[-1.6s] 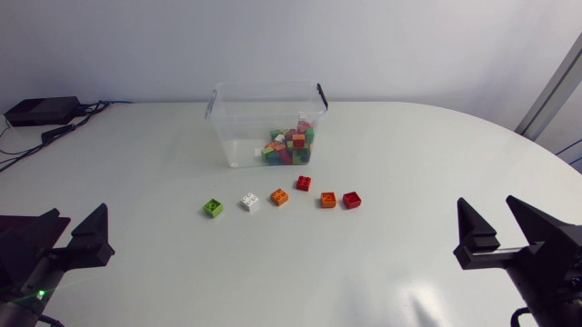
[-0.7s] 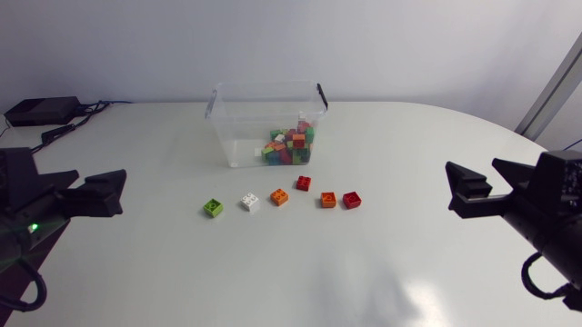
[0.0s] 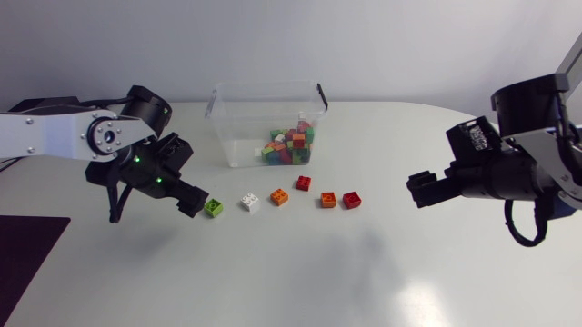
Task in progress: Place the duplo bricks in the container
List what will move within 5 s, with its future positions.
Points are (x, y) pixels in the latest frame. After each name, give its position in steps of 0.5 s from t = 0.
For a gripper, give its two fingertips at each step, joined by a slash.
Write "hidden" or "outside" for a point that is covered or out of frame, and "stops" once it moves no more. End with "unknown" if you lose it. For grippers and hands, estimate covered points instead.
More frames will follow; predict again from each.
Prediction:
lime green duplo brick: (213, 208) (213, 208) (213, 208) (213, 209) (213, 203) (215, 151) (221, 109) (238, 91) (255, 122) (260, 145) (260, 145)
red duplo brick: (352, 200) (352, 200) (352, 200) (352, 200) (352, 200) (352, 200) (355, 188) (348, 158) (329, 121) hidden hidden
robot's left gripper: (173, 195)/(203, 213) (197, 199)/(219, 216) (203, 203)/(219, 215) (211, 209)/(221, 216) (210, 208)/(218, 214) (208, 144)/(218, 149) (215, 108)/(227, 111) (236, 87)/(247, 88) (223, 90)/(252, 96) (212, 123)/(242, 139) (216, 165)/(240, 187)
robot's right gripper: (404, 190)/(444, 177) (390, 207)/(422, 189) (382, 205)/(413, 188) (373, 206)/(402, 189) (349, 203)/(376, 189) (341, 208)/(363, 198) (347, 202)/(357, 198) (341, 161)/(352, 156) (318, 127)/(330, 122) (292, 106)/(303, 102) (278, 94)/(289, 90)

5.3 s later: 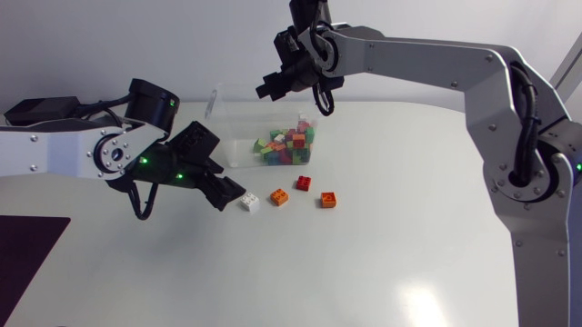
white duplo brick: (250, 202) (250, 202) hidden hidden hidden (247, 139) (241, 85) (247, 95) (248, 138) (246, 144) hidden
orange duplo brick: (328, 200) (328, 200) (328, 200) (328, 200) (328, 200) (328, 200) (328, 200) (336, 166) (323, 134) (307, 98) (292, 89)
robot's left gripper: (223, 174)/(246, 197) (236, 194)/(256, 216) (236, 187)/(253, 204) (244, 198)/(255, 210) (244, 195)/(251, 203) (236, 132)/(246, 140) (234, 88)/(245, 93) (241, 97)/(252, 100) (230, 86)/(254, 92) (223, 110)/(251, 127) (249, 162)/(269, 187)
robot's right gripper: (270, 93)/(286, 87) (284, 90)/(317, 77) (308, 148)/(339, 131) (319, 178)/(349, 161) (322, 208)/(352, 195) (318, 202)/(343, 195) (322, 205)/(335, 201) (327, 171)/(339, 168) (315, 139)/(327, 136) (298, 97)/(311, 95) (283, 93)/(295, 91)

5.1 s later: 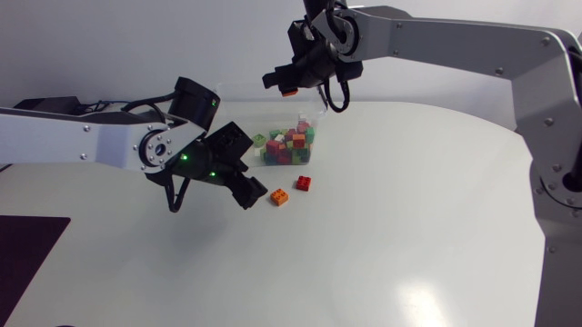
orange duplo brick: (279, 197) (279, 197) (279, 197) (279, 197) (279, 197) (264, 173) (245, 127) (239, 87) (239, 100) (239, 126) (240, 152)
red duplo brick: (303, 183) (303, 183) (303, 183) (303, 183) (303, 183) (303, 183) (303, 183) (306, 176) (292, 149) (273, 117) (255, 86)
orange duplo brick: (289, 89) (263, 125) hidden hidden hidden (257, 133) stops
robot's left gripper: (247, 172)/(267, 196) (254, 193)/(272, 216) (266, 185)/(283, 203) (270, 188)/(283, 202) (275, 197)/(282, 204) (258, 181)/(266, 189) (235, 128)/(246, 134) (230, 92)/(242, 96) (230, 89)/(241, 91) (206, 91)/(236, 97) (165, 94)/(202, 103)
robot's right gripper: (280, 91)/(291, 89) (267, 96)/(293, 90) (312, 99)/(345, 93) (327, 140)/(360, 131) (313, 186)/(335, 168) (302, 196)/(317, 176) (301, 195)/(312, 179) (306, 191)/(311, 183) (299, 153)/(306, 145) (276, 97)/(286, 90) (255, 97)/(265, 91)

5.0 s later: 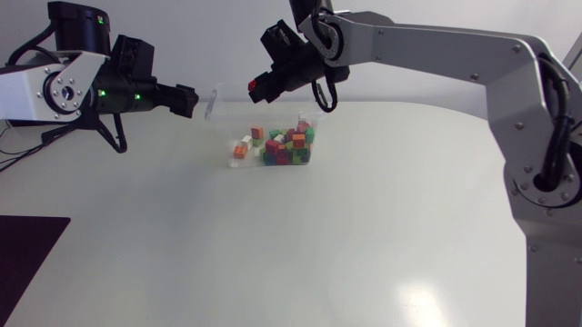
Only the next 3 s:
red duplo brick: (255, 86) (263, 113) (272, 139) stops
robot's left gripper: (165, 94)/(202, 103) (159, 101)/(196, 112) (123, 97)/(169, 109) (88, 114)/(141, 128) (53, 138)/(112, 153) (45, 168)/(107, 183) (65, 192)/(120, 199)
robot's right gripper: (255, 97)/(265, 91) (266, 102)/(283, 93) (298, 76)/(331, 60) (372, 96)/(415, 77) (428, 124)/(481, 105) (463, 161)/(524, 144) (458, 193)/(514, 187)

